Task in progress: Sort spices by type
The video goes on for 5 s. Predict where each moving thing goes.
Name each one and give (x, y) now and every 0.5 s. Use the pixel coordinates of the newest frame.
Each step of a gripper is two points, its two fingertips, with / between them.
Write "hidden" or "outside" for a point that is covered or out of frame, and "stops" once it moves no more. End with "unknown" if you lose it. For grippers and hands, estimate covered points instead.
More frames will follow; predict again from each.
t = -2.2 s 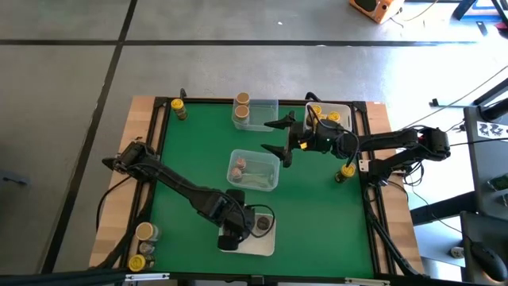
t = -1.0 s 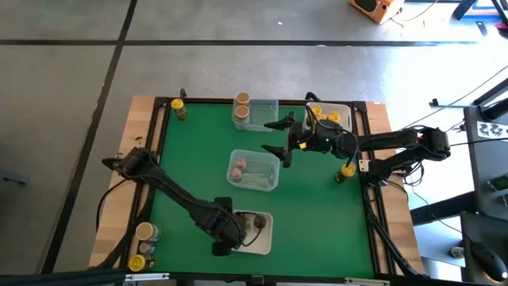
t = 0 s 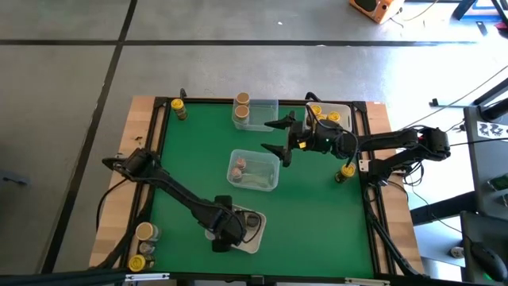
black-capped spice jar: hidden hidden hidden (233, 174) (231, 170) (228, 167) (225, 168) (214, 170) hidden hidden (185, 194)
robot's left gripper: (228, 217)/(228, 232) (225, 216)/(224, 227) (214, 194)/(215, 205) (216, 172)/(218, 184) (216, 168)/(217, 179) (212, 163)/(214, 174) (213, 167)/(215, 178) (203, 164)/(206, 176) (191, 178)/(194, 188) (170, 195)/(175, 203) (173, 196)/(179, 202)
robot's right gripper: (261, 143)/(264, 124) (261, 146)/(263, 126) (261, 152)/(261, 137) (243, 162)/(243, 160) (232, 169)/(232, 168) (232, 167)/(232, 166) (224, 161)/(224, 160) (231, 159)/(231, 158) (256, 148)/(256, 147) (258, 144)/(259, 143) (258, 144)/(258, 143)

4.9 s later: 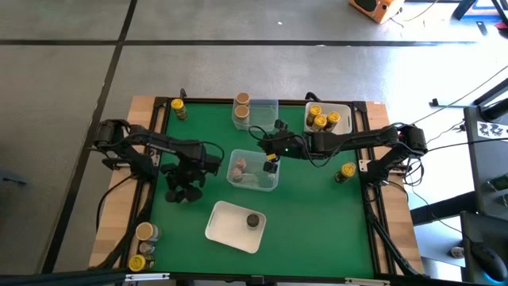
black-capped spice jar: (184, 195) (187, 193) (186, 192) (186, 192) hidden hidden hidden hidden (201, 197) (213, 206) hidden
robot's left gripper: (173, 196)/(179, 203) (176, 192)/(185, 200) (176, 180)/(184, 190) (181, 176)/(187, 187) (180, 176)/(187, 188) (179, 182)/(185, 200) (176, 180)/(183, 199) (178, 187)/(182, 199) (187, 194)/(189, 203) (207, 199)/(208, 209) (218, 207)/(220, 218)

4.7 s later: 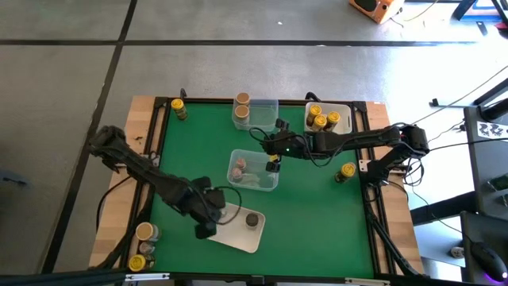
robot's left gripper: (214, 205)/(216, 215) (219, 207)/(220, 217) (218, 205)/(220, 220) (216, 203)/(217, 219) (210, 207)/(209, 223) (203, 205)/(203, 228) (184, 211)/(188, 233) (151, 219)/(154, 242) (144, 222)/(144, 246) stops

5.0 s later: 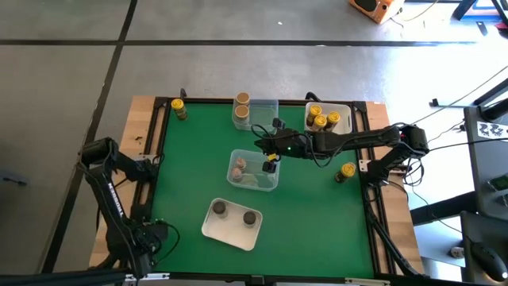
wooden-lidded spice jar: hidden hidden hidden (217, 183) hidden hidden hidden hidden hidden hidden (254, 118)
robot's left gripper: (146, 223)/(146, 243) (152, 221)/(154, 236) (174, 203)/(177, 219) (204, 177)/(208, 193) (233, 134)/(237, 149) (242, 105)/(246, 119) (249, 110)/(252, 123) (252, 115)/(253, 127) (254, 113)/(256, 129) (244, 110)/(246, 128) (228, 119)/(234, 138)
robot's right gripper: (254, 143)/(255, 142) (258, 152)/(259, 151) (282, 165)/(281, 164) (281, 166)/(281, 165) (277, 161)/(277, 160) (275, 136)/(276, 135) stops

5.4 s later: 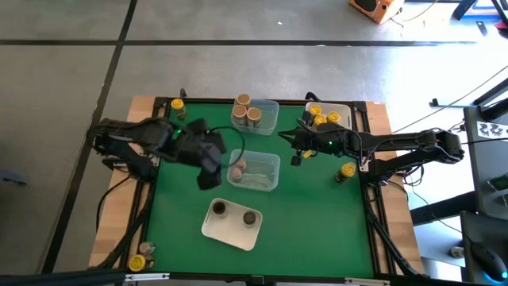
robot's left gripper: (219, 143)/(224, 165) (206, 176)/(212, 198) (172, 209)/(182, 227) (151, 234)/(161, 247) (145, 247)/(148, 251) (140, 249)/(141, 250) (143, 245)/(144, 246) (155, 242)/(156, 242) (166, 235)/(166, 236) (167, 232)/(167, 233) (162, 228)/(167, 236)

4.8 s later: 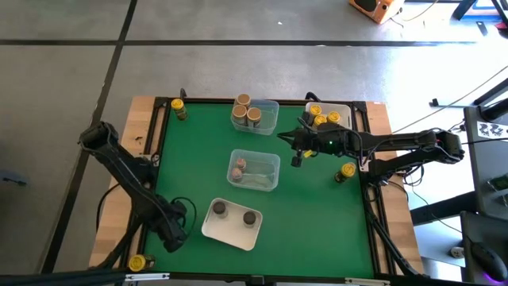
clear pink salt jar: hidden hidden hidden hidden hidden hidden hidden hidden hidden (205, 190) (222, 180)
robot's left gripper: (163, 231)/(166, 234) (162, 226)/(169, 238) (167, 226)/(172, 239) (169, 222)/(173, 235) (173, 223)/(177, 236) (174, 222)/(178, 235) (174, 222)/(178, 235) (176, 223)/(179, 232) (179, 215)/(183, 223) (194, 192)/(198, 200) (223, 177)/(226, 185)

